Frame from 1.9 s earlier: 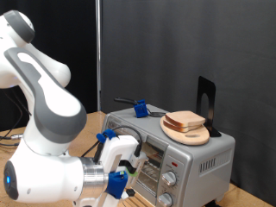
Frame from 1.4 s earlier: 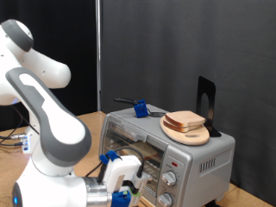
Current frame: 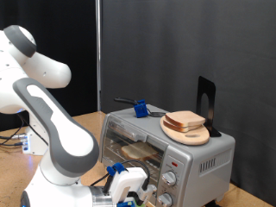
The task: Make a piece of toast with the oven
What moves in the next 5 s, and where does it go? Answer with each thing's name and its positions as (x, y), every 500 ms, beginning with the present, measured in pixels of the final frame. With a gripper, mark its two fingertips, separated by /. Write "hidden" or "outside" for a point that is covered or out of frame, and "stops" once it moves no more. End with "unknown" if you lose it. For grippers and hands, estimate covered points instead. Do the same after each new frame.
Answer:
gripper: outside/(152, 195) outside/(152, 195) outside/(154, 195) outside/(160, 189) outside/(164, 191) outside/(166, 192) (161, 203)/(163, 199) (160, 203)/(160, 203) stops

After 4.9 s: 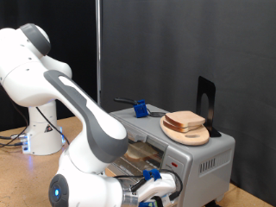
gripper: (159, 203)/(159, 203) (160, 203)/(160, 203) (157, 199)/(157, 199) (151, 203)/(153, 198) outside/(154, 194) outside/(160, 194) outside/(161, 195) outside/(165, 193) outside/(167, 192) (159, 205)/(166, 195) (162, 201)/(163, 200)

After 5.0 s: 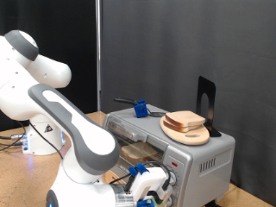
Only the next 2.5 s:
gripper: (162, 201)/(163, 200) (163, 201)/(163, 201) (162, 201)/(162, 201) (161, 201)/(161, 201) (158, 200)/(160, 198) (146, 203)/(156, 190)

